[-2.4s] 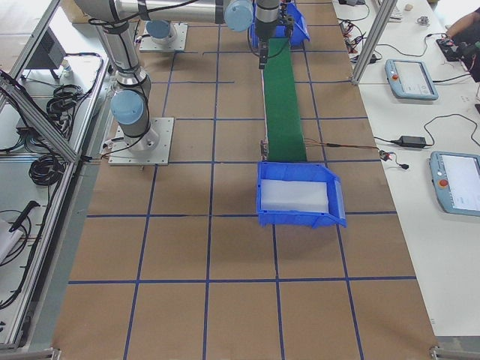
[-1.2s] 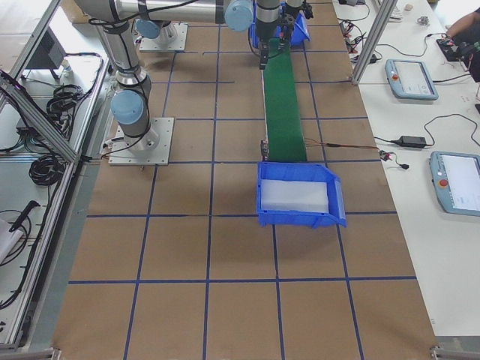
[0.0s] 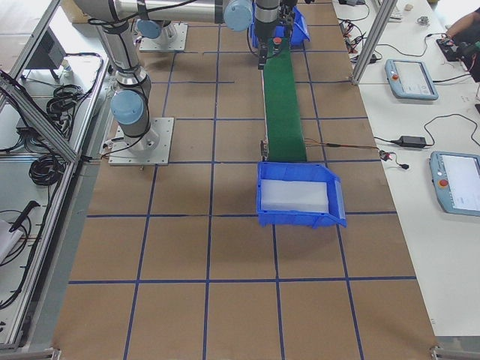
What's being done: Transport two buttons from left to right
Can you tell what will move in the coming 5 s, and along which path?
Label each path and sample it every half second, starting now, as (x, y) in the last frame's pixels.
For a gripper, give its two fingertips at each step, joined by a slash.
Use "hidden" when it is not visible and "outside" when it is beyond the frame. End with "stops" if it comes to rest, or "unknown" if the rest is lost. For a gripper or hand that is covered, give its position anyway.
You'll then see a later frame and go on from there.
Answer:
yellow push button: hidden hidden hidden hidden hidden hidden hidden (288, 13) (285, 23) (280, 35) (278, 42)
left gripper: (260, 70)/(263, 63) (264, 71)/(267, 64) (267, 72)/(271, 65) (268, 76)/(275, 72) (267, 82)/(279, 85) (265, 88)/(283, 97) (267, 99)/(289, 109) (271, 114)/(296, 120) (272, 120)/(297, 124) (273, 124)/(298, 128) (274, 126)/(298, 129)
right gripper: (286, 34)/(287, 31) outside outside outside outside outside outside (288, 14)/(289, 10) (285, 23)/(286, 20) (280, 35)/(281, 31) (278, 34)/(280, 31)

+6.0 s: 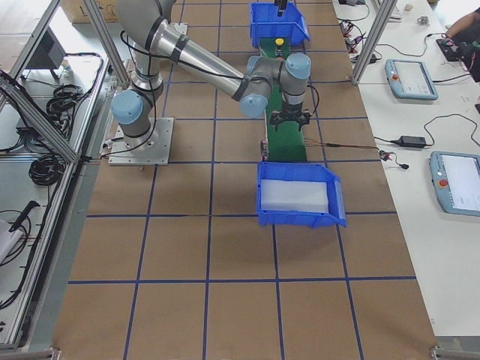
yellow push button: (279, 46) (279, 47) (280, 49) (280, 51) (280, 52) (280, 54) (280, 55) hidden hidden hidden hidden

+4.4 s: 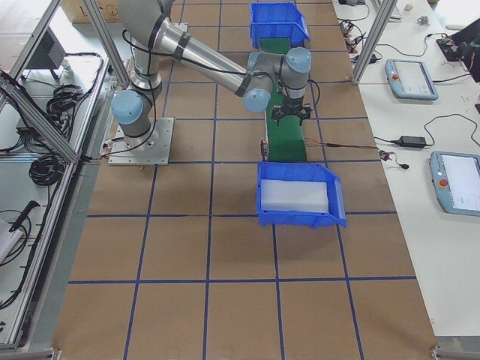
red push button: (281, 85) (281, 87) (281, 89) (282, 91) (282, 93) (282, 95) (282, 96) (282, 98) (283, 99) (283, 101) (283, 104)

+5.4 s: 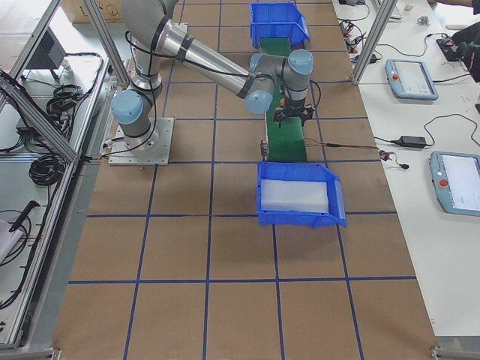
red push button: (283, 106) (283, 108) (284, 112) (284, 115) (284, 118) (285, 120) (285, 123) (286, 125) (287, 126) (288, 127) (298, 134)
left gripper: (280, 128)/(303, 126) (276, 128)/(299, 127) (276, 128)/(299, 127) (276, 128)/(299, 127) (275, 128)/(299, 127) (275, 128)/(299, 127) (275, 128)/(299, 127) (275, 127)/(298, 127) (279, 127)/(297, 127) (282, 126)/(296, 127) (292, 134)/(304, 134)

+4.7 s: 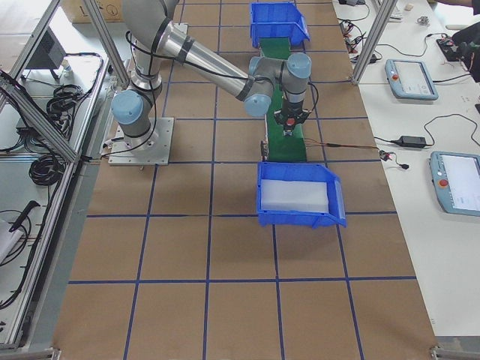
red push button: (289, 127) (304, 140) (308, 158) (304, 180) (301, 199) stops
yellow push button: hidden (287, 105) (287, 106) (287, 108) (287, 111) (288, 113) (288, 115) (287, 117) (288, 120) (289, 123) (289, 126)
left gripper: (283, 126)/(295, 127) (298, 139)/(311, 139) (301, 158)/(315, 158) (296, 180)/(313, 180) (291, 197)/(311, 195) (289, 168)/(310, 168) (287, 138)/(310, 140) (283, 130)/(306, 130) (283, 129)/(303, 128) (283, 127)/(301, 127) (284, 128)/(298, 127)

